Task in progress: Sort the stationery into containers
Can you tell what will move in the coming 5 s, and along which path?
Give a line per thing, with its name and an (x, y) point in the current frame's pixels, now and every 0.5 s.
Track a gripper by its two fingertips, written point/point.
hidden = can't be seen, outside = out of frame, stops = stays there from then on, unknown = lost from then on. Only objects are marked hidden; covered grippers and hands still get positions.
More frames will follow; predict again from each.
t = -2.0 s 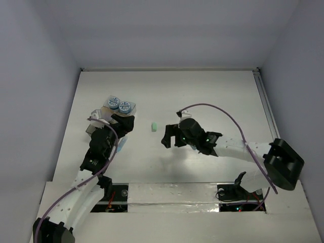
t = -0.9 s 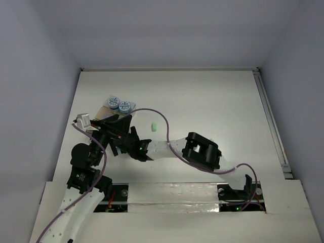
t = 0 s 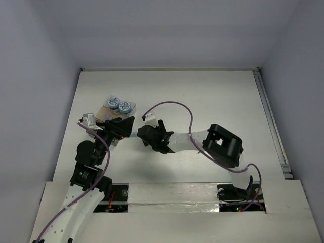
blue highlighter: (137, 134) hidden hidden (140, 136) (143, 141) (143, 142) (143, 142) (143, 141) (143, 141) (149, 142) (152, 130)
robot's left gripper: (120, 117)/(133, 116) (120, 118)/(133, 117) (119, 120)/(132, 119) (119, 120)/(132, 119) (119, 120)/(132, 119) (121, 125)/(134, 124) (122, 126)/(134, 125) (121, 126)/(133, 125) (118, 127)/(130, 125) (118, 129)/(128, 126) (144, 139)/(152, 139)
robot's right gripper: (148, 136)/(160, 131) (133, 143)/(145, 138) (129, 131)/(137, 126) (129, 132)/(131, 130) (139, 141)/(141, 139) (139, 140)/(149, 133) (139, 150)/(151, 144) (137, 141)/(147, 137) (139, 140)/(144, 137) (148, 140)/(152, 139) (150, 121)/(154, 121)

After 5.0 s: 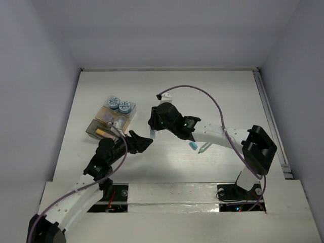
blue highlighter cap: (193, 145) (193, 145) (193, 145) (193, 145) (193, 145) (193, 144) (186, 140) (179, 136) hidden hidden hidden
robot's left gripper: (144, 139)/(152, 139) (149, 136)/(155, 137) (152, 134)/(156, 135) (154, 135)/(156, 135) (155, 136)/(156, 137) (156, 138)/(157, 139) (155, 137)/(157, 138) (154, 137)/(156, 137) stops
robot's right gripper: (150, 121)/(154, 120) (149, 124)/(153, 123) (149, 123)/(153, 122) (149, 123)/(157, 122) (186, 130)/(186, 130) (191, 144)/(198, 143) (179, 135)/(182, 135) (172, 136)/(180, 132) (161, 142)/(172, 138) (164, 141)/(176, 139) (166, 133)/(179, 131)

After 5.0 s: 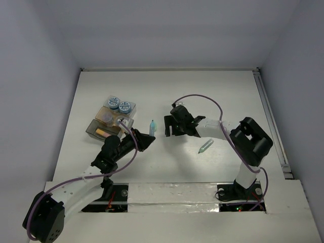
blue highlighter: (152, 129) (152, 129) (155, 131) (161, 135) (164, 135) (166, 131) stops
blue highlighter cap: hidden (176, 129) (175, 127) (173, 117) (169, 109) (167, 112) (168, 113) stops
robot's left gripper: (153, 136)/(154, 136) (153, 136)/(154, 136) (154, 137)/(156, 138) (163, 138)/(164, 138) (167, 142)/(167, 142) (168, 136)/(168, 137) (169, 138)/(169, 138) stops
robot's right gripper: (167, 132)/(179, 131) (170, 128)/(179, 127) (174, 126)/(176, 126) (171, 105)/(173, 106) (169, 104)/(170, 104) (166, 107)/(167, 107) (167, 108)/(168, 108) (167, 110)/(168, 110) stops

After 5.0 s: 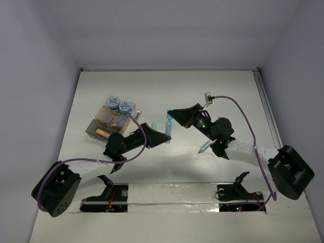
blue highlighter: (168, 131) (169, 132) (169, 130) (170, 130) (170, 130) (170, 129) (164, 123) (141, 107) (106, 120) (100, 128) hidden
blue highlighter cap: (170, 114) (170, 114) (170, 116) (170, 116) (170, 117) (171, 116) (165, 111) (137, 97) (100, 115) (95, 125) hidden
robot's left gripper: (170, 135)/(170, 136) (170, 136)/(171, 136) (171, 134)/(171, 135) (171, 132)/(171, 132) (172, 133)/(173, 134) (172, 133)/(172, 134) (169, 130)/(170, 131) (143, 111)/(144, 111) (111, 125)/(112, 123) (106, 134)/(107, 132) (104, 136)/(109, 128)
robot's right gripper: (168, 112)/(168, 111) (168, 112)/(169, 111) (168, 113)/(168, 112) (168, 113)/(169, 113) (169, 115)/(170, 115) (169, 117)/(170, 116) (169, 114)/(170, 113) (172, 134)/(180, 134) (171, 150)/(182, 147) stops

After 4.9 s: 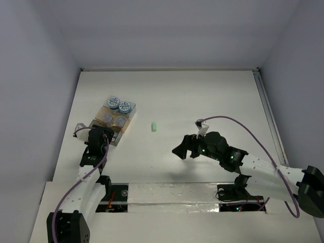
green highlighter: hidden hidden (206, 146) (202, 144) (199, 143) (198, 143) (198, 143) (197, 145) (190, 140) (181, 133) (176, 132)
robot's left gripper: (105, 136)/(109, 129) (107, 127)/(114, 120) (128, 120)/(135, 119) (137, 125)/(144, 125) (136, 126)/(144, 126) (137, 126)/(144, 126) (137, 127)/(145, 127) (138, 127)/(145, 127) (150, 133)/(155, 134) (164, 143)/(172, 146) (173, 136)/(181, 138)
robot's right gripper: (172, 151)/(183, 147) (190, 143)/(195, 143) (205, 139)/(219, 143) (195, 139)/(203, 141) (169, 138)/(179, 136) (185, 132)/(198, 130) (188, 142)/(202, 137) (193, 143)/(199, 140) (185, 138)/(189, 137) (176, 126)/(180, 126) (172, 128)/(175, 128)

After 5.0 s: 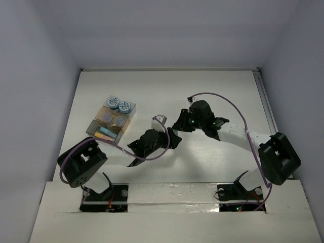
green highlighter: (176, 132) (173, 132) (145, 121) (132, 117) stops
robot's left gripper: (174, 136)/(181, 138) (177, 137)/(179, 137) (148, 126)/(151, 126) (137, 122)/(139, 122) stops
robot's right gripper: (172, 128)/(175, 128) (171, 126)/(175, 126) (167, 117)/(175, 117) (146, 130)/(146, 130) (146, 130)/(146, 130) (157, 129)/(157, 129) (161, 125)/(161, 125) (156, 120)/(160, 120) (151, 124)/(160, 123) (150, 123)/(157, 122) (150, 123)/(155, 122)

